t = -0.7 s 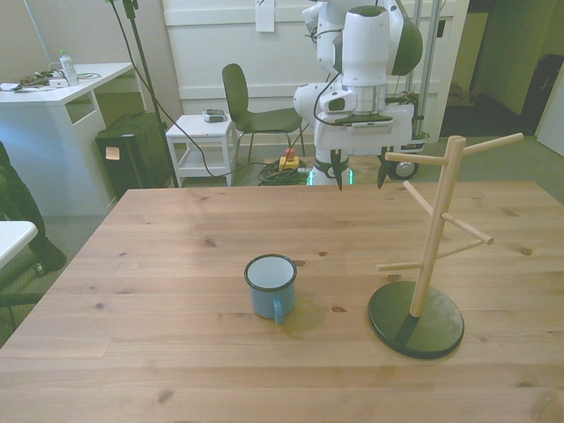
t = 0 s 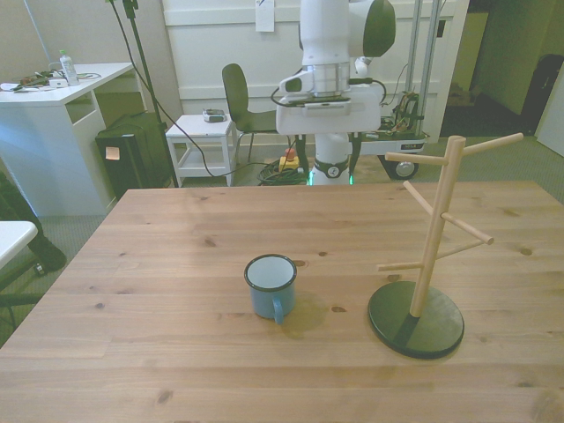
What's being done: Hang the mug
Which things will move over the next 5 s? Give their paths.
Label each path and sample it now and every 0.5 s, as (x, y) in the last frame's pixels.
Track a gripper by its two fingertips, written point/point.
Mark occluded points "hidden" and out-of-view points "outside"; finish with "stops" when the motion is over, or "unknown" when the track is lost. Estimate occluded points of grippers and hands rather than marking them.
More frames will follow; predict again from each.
blue enamel mug: (271, 287) (271, 287) (271, 287) (271, 287) (271, 287) (271, 287) (271, 287) (271, 287) (279, 281) (292, 270) (305, 259)
robot gripper: (308, 174)/(350, 173) (257, 199)/(301, 201) (214, 225)/(259, 230) (199, 251)/(245, 256) (214, 270)/(262, 274) (227, 282)/(275, 285) (231, 287)/(277, 289) (237, 289)/(270, 289) (249, 283)/(270, 282) (264, 272)/(278, 271) (279, 262)/(285, 259)

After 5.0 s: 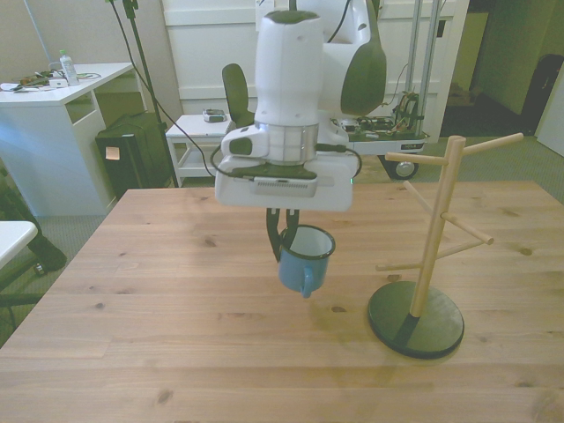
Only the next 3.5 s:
blue enamel mug: (305, 259) (341, 250) (372, 243) (386, 244) (388, 243) (387, 254) (392, 280) (397, 294)
robot gripper: (279, 262)/(285, 259) (314, 253)/(321, 250) (346, 246)/(353, 243) (359, 246)/(366, 243) (361, 244)/(368, 241) (353, 241)/(367, 240) (330, 236)/(361, 238) (308, 233)/(352, 236)

